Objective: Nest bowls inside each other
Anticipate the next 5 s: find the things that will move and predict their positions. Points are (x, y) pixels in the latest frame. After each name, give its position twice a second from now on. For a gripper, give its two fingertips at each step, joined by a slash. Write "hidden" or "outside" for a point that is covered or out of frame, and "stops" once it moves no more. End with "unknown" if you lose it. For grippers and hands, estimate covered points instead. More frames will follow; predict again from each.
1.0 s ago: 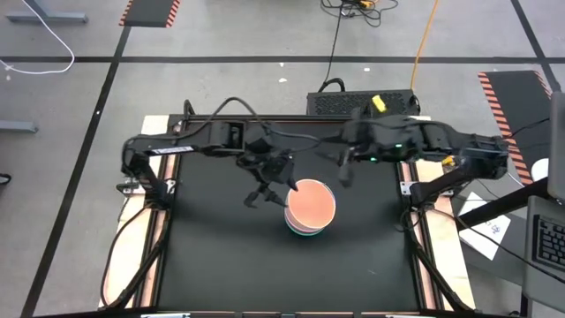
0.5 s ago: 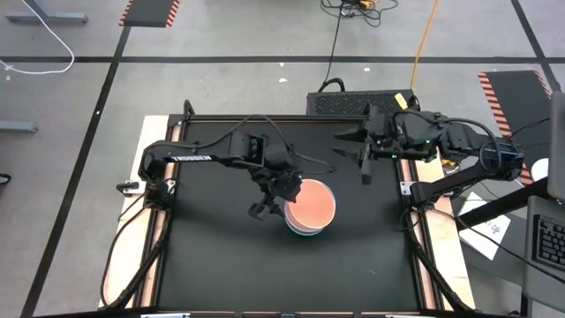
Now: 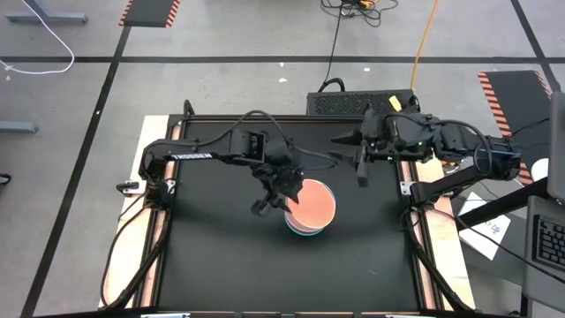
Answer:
left gripper: (298, 203)/(291, 212) (297, 205)/(290, 214) (297, 199)/(291, 209) (297, 193)/(292, 203) (270, 191)/(267, 200) (238, 190)/(235, 198) (205, 189)/(203, 196) (187, 169)/(185, 175) (172, 144)/(171, 150) (157, 119)/(157, 125) (156, 139)/(155, 144)
right gripper: (330, 140)/(328, 153) (328, 146)/(328, 159) (328, 147)/(328, 160) (328, 148)/(328, 161) (347, 143)/(346, 156) (369, 136)/(369, 149) (392, 129)/(391, 143) (403, 126)/(401, 138) (411, 123)/(408, 133) (419, 121)/(415, 129) (426, 120)/(421, 129)

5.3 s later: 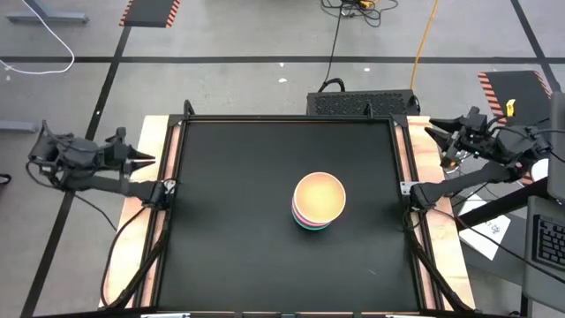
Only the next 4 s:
left gripper: (156, 158)/(155, 163) (147, 171)/(146, 175) (139, 184)/(138, 188) (140, 185)/(138, 189) (152, 188)/(150, 193) (170, 193)/(169, 197) (187, 191)/(185, 195) (208, 187)/(207, 192) (214, 204)/(212, 207)
right gripper: (429, 120)/(424, 129) (424, 136)/(421, 145) (402, 164)/(401, 174) (397, 171)/(397, 181) (395, 172)/(396, 182) (395, 171)/(395, 182) (395, 168)/(395, 178) stops

